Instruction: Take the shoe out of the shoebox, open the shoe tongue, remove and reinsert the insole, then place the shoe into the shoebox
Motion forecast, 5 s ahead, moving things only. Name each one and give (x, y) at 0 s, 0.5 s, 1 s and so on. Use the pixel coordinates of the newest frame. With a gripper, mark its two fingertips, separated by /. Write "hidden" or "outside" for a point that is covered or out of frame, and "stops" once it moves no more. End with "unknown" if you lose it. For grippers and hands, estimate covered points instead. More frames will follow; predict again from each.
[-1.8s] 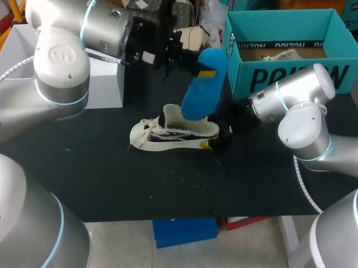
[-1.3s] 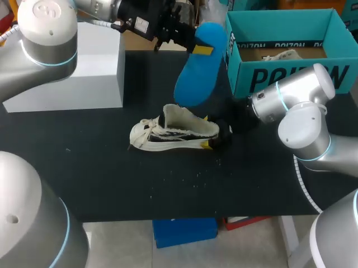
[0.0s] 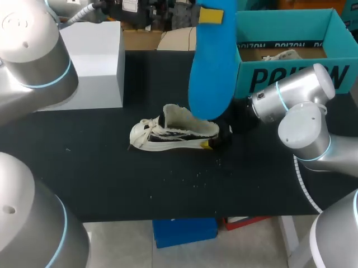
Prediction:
blue and white insole: (214, 53) (230, 48) (239, 46) stops
robot's left gripper: (223, 15)/(222, 16) (246, 1)/(246, 1) stops
robot's right gripper: (200, 145)/(200, 128) (200, 145)/(200, 128) (200, 145)/(200, 128) (207, 150)/(207, 130) (204, 147)/(207, 126) (199, 144)/(200, 124) (196, 147)/(196, 126) (194, 148)/(194, 127) (197, 146)/(195, 125) (203, 148)/(201, 127) (207, 147)/(205, 128)

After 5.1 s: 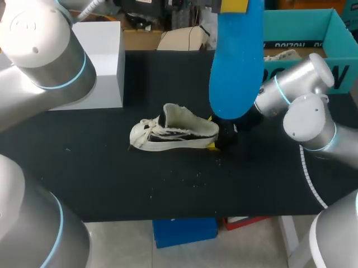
black and white sneaker: (174, 131) (174, 131) (174, 131) (174, 131) (174, 131) (175, 131) (176, 130) (181, 123) (197, 111) (202, 112) (203, 114)
robot's right gripper: (207, 148)/(205, 128) (212, 147)/(211, 127) (213, 131)/(211, 111) (194, 127)/(191, 106) (184, 130)/(181, 109) (182, 125)/(181, 119) (184, 122)/(184, 122) (189, 116)/(189, 116) (210, 105)/(210, 105) (215, 113)/(216, 113) (214, 117)/(215, 117)

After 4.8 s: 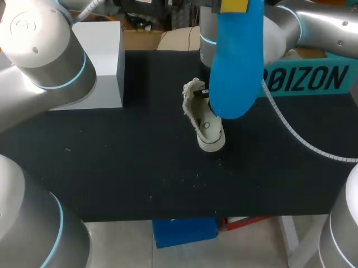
black and white sneaker: (205, 113) (201, 116) (199, 119) stops
blue and white insole: (238, 47) (238, 47) (238, 47) (238, 47) (238, 47) (238, 47) (238, 47) (241, 53) (235, 81) (228, 102) (222, 106)
robot's left gripper: (247, 3)/(247, 4) (247, 3)/(247, 4) (247, 3)/(247, 4) (247, 3)/(247, 4) (247, 3)/(247, 4) (247, 3)/(247, 4) (247, 3)/(247, 4) (251, 13)/(250, 15) (243, 59)/(242, 61) (237, 81)/(237, 83) (237, 85)/(237, 88)
robot's right gripper: (216, 115)/(216, 115) (211, 121)/(211, 121) (207, 123)/(208, 123) (197, 110)/(217, 115) (205, 103)/(228, 114) (216, 88)/(232, 104) (219, 79)/(227, 98) (222, 77)/(227, 96) stops

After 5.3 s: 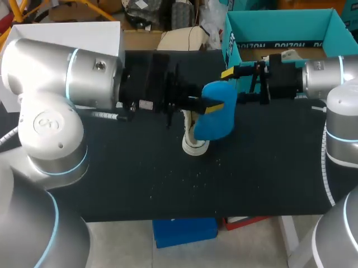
blue and white insole: (216, 112) (205, 127) (203, 129) (196, 137) (190, 133) (187, 132) (180, 126) (189, 111) (196, 105) stops
robot's left gripper: (224, 100)/(224, 104) (208, 121)/(208, 124) (212, 126)/(211, 129) (196, 144)/(196, 147) (196, 147)/(196, 150) (189, 163)/(189, 164) (184, 154)/(184, 156) (192, 135)/(192, 136) (200, 127)/(200, 129) stops
robot's right gripper: (221, 77)/(227, 96) (222, 77)/(227, 96) (222, 77)/(227, 96) (222, 77)/(227, 96) (221, 77)/(227, 96) (222, 77)/(227, 96) (222, 77)/(227, 96) (222, 77)/(227, 96) (221, 77)/(227, 96) (212, 84)/(215, 98) (203, 92)/(205, 99)

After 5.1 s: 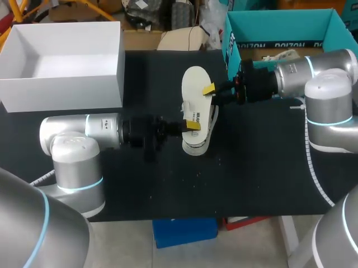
robot's left gripper: (199, 128)/(199, 129) (200, 128)/(199, 129) (192, 113)/(189, 119) (175, 114)/(160, 120) (188, 112)/(164, 115) (191, 111)/(160, 109) (206, 107)/(173, 107) (211, 109)/(178, 111) (215, 113)/(182, 114) (209, 92)/(178, 93) (207, 68)/(177, 68)
robot's right gripper: (202, 93)/(204, 100) (196, 98)/(197, 101) stops

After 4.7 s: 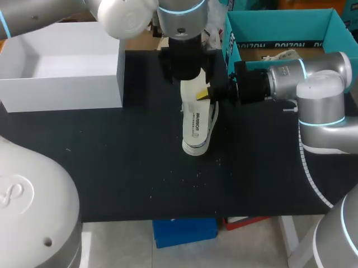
robot's left gripper: (207, 82)/(176, 82) (208, 63)/(179, 63) (209, 63)/(179, 65) (197, 86)/(166, 87) (195, 113)/(162, 113) (194, 117)/(162, 119) (177, 117)/(149, 123) (174, 110)/(154, 122) (172, 109)/(161, 126) (180, 108)/(183, 123) (188, 106)/(191, 114)

